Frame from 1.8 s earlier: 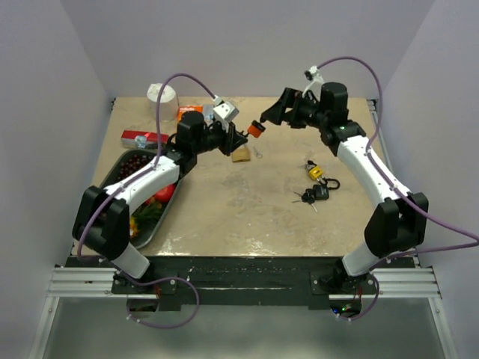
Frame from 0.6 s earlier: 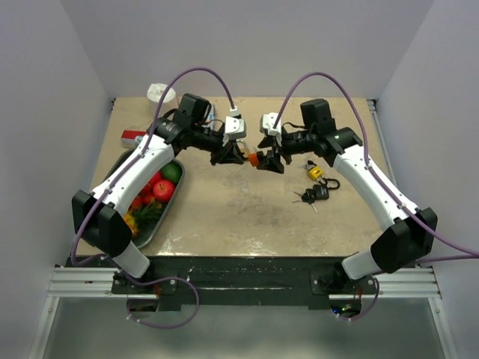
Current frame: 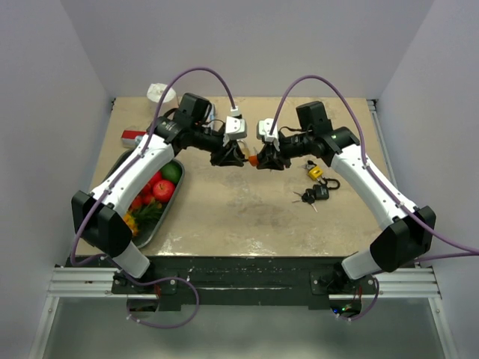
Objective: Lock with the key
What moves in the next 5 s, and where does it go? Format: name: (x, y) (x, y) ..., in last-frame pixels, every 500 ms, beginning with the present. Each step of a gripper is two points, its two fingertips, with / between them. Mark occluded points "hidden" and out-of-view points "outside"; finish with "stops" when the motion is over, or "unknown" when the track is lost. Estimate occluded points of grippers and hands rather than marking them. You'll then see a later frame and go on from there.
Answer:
orange padlock: (251, 160) (249, 159) (247, 154) (246, 148) (246, 152) (246, 154) (247, 155) (248, 157) (250, 158) (251, 161) (249, 165)
black-headed keys: hidden (268, 162) hidden (269, 153) (268, 157) (266, 160) (266, 160) (268, 161) (270, 163) (270, 166) hidden
robot's left gripper: (244, 158)/(244, 164) (237, 142)/(239, 153) (218, 141)/(221, 148) (231, 160)/(231, 168) (230, 154)/(232, 163) (236, 159)/(237, 164) (238, 161)/(238, 162) (240, 164)/(240, 165) (244, 163)/(244, 164) (250, 168)/(250, 169) (250, 170)/(250, 171)
robot's right gripper: (257, 165)/(257, 159) (257, 165)/(256, 159) (254, 158)/(254, 151) (252, 153)/(252, 147) (252, 157)/(253, 150) (251, 160)/(251, 153) (250, 162)/(250, 154) (249, 164)/(249, 157) (250, 164)/(251, 157) (250, 170)/(250, 162) (250, 171)/(250, 164)

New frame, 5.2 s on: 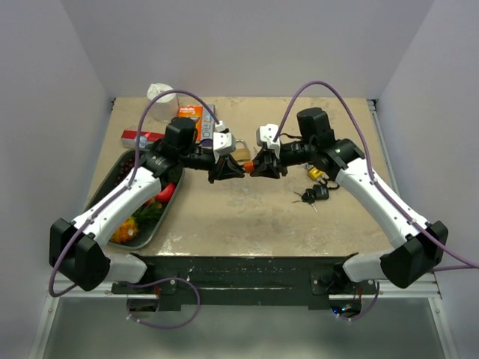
orange padlock: (248, 167) (237, 165) (233, 170) (233, 170) (226, 170) (201, 173) (191, 174) (188, 178) (192, 183) (204, 182) (209, 174)
black-headed keys: hidden (257, 168) (250, 172) (251, 171) (251, 173) (246, 174) (223, 192) stops
robot's left gripper: (246, 173)/(246, 174) (234, 171)/(234, 172) (228, 173)/(228, 174) (228, 174)/(228, 175) (223, 174)/(223, 175) (192, 178)/(192, 179) (183, 182)/(183, 182) (181, 185)/(182, 185) (184, 190)/(185, 191) (199, 185)/(199, 186) (202, 184)/(202, 185)
robot's right gripper: (249, 174)/(248, 166) (247, 186)/(244, 161) (253, 179)/(253, 161) (250, 171)/(250, 164) (249, 168)/(249, 167) (246, 163)/(247, 162) (216, 188)/(216, 188) (219, 189)/(221, 187) (218, 182)/(225, 166) (216, 200)/(214, 178) (213, 185)/(213, 179)

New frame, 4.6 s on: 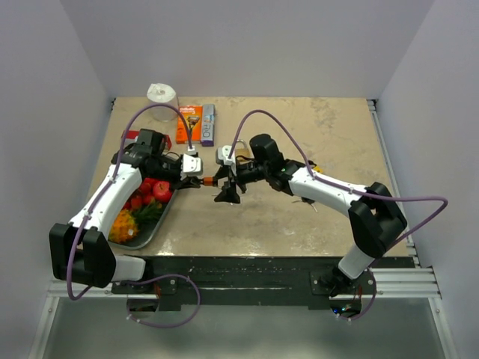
orange padlock: (207, 182) (210, 171) (213, 151) (216, 129) hidden (204, 148) (204, 173) (203, 192) stops
robot's left gripper: (201, 184)/(201, 185) (202, 183)/(202, 185) (189, 146)/(202, 151) (206, 146)/(214, 138) (210, 139)/(214, 132) (208, 144)/(213, 141) (206, 195)/(216, 196) (198, 192)/(209, 193) (194, 191)/(212, 193) (202, 178)/(221, 180) (213, 122)/(233, 139)
robot's right gripper: (215, 199)/(214, 178) (213, 185)/(214, 180) (220, 156)/(223, 152) (216, 138)/(220, 135) (206, 143)/(211, 140) (203, 158)/(221, 139) (251, 172)/(269, 155) (264, 171)/(283, 156) (267, 171)/(287, 156) (276, 168)/(296, 155) (305, 173)/(325, 164)

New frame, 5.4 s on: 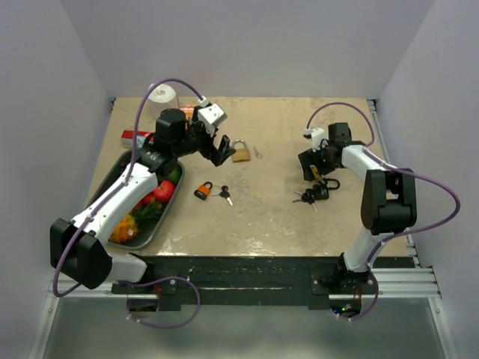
yellow padlock: (316, 173) (316, 173) (316, 173) (313, 171) (292, 166) (272, 177) (270, 179) (267, 174) (260, 162) (259, 136) (255, 131)
small silver keys: hidden hidden hidden (305, 165) hidden hidden hidden hidden hidden (259, 147) (259, 149)
robot's left gripper: (217, 130)/(235, 149) (219, 132)/(235, 152) (218, 129)/(235, 148) (220, 120)/(234, 145) (253, 160)/(243, 181) (277, 189)/(265, 199) (274, 191)/(268, 195) (275, 187)/(274, 188) (272, 154)/(272, 155) (259, 112)/(260, 113) (253, 116)/(253, 116)
robot's right gripper: (305, 178)/(324, 169) (306, 175)/(323, 164) (309, 176)/(321, 169) (306, 167)/(314, 162) (282, 163)/(291, 166) (266, 171)/(275, 177) (260, 175)/(269, 181) (256, 172)/(269, 180) (291, 118)/(307, 119) (277, 142)/(293, 130) (258, 146)/(277, 127)

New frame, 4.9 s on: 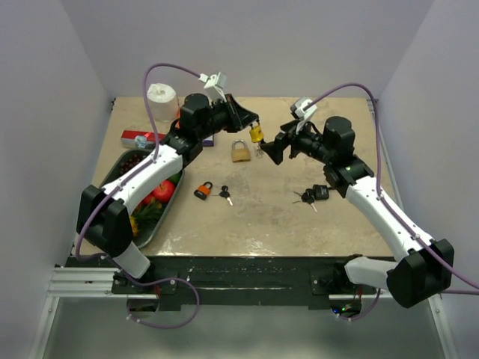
yellow padlock: (256, 132) (250, 130) hidden hidden (260, 161) (256, 170) (254, 172) (254, 171) (253, 171) (253, 171) (246, 169)
small silver keys: (259, 149) hidden hidden hidden (278, 179) (275, 185) (275, 186) (274, 185) (273, 184) (273, 184) (263, 180)
robot's left gripper: (255, 115)/(256, 115) (245, 118)/(246, 117) (244, 122)/(245, 122) (246, 124)/(248, 121) (217, 121)/(230, 124) (242, 160)/(240, 178) (243, 165)/(242, 173) (244, 169)/(244, 170) (248, 170)/(248, 172) (250, 170)/(250, 171) (241, 167)/(240, 169)
robot's right gripper: (261, 145)/(280, 127) (246, 142)/(265, 122) (241, 144)/(253, 127) (249, 142)/(254, 134) (265, 152)/(269, 144) (256, 180)/(257, 172) (254, 181)/(254, 173) (252, 181)/(253, 172) (250, 181)/(251, 171) (250, 180)/(251, 171) (247, 183)/(249, 168)

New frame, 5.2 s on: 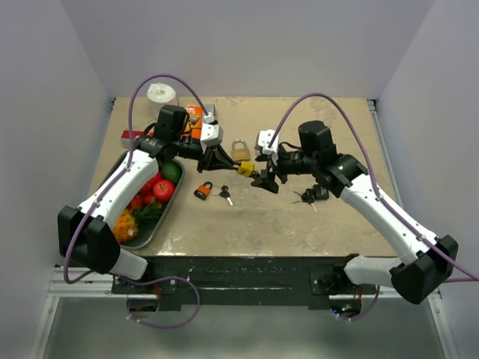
yellow padlock: (244, 168) (244, 170) (245, 170) (244, 170) (244, 171) (241, 171) (235, 167) (231, 169) (230, 173) (231, 173) (235, 169)
small silver keys: (259, 178) (259, 181) (260, 181) (260, 180) (259, 182) (263, 184) (271, 187) (272, 196) (267, 200) (267, 194) (267, 195)
robot's left gripper: (235, 165)/(235, 166) (234, 165)/(234, 167) (236, 166)/(236, 168) (236, 165)/(236, 166) (236, 165)/(235, 173) (239, 169)/(239, 169) (226, 163)/(226, 164) (225, 167)/(225, 168) (224, 171)/(224, 171) (223, 174)/(223, 174) (232, 162)/(231, 163)
robot's right gripper: (252, 183)/(256, 160) (257, 179)/(260, 165) (254, 179)/(256, 170) (254, 175)/(254, 174) (253, 174)/(253, 174) (253, 176)/(253, 176) (275, 175)/(275, 175) (270, 193)/(270, 193) (266, 197)/(266, 197) (263, 190)/(273, 185) (268, 176)/(276, 147)

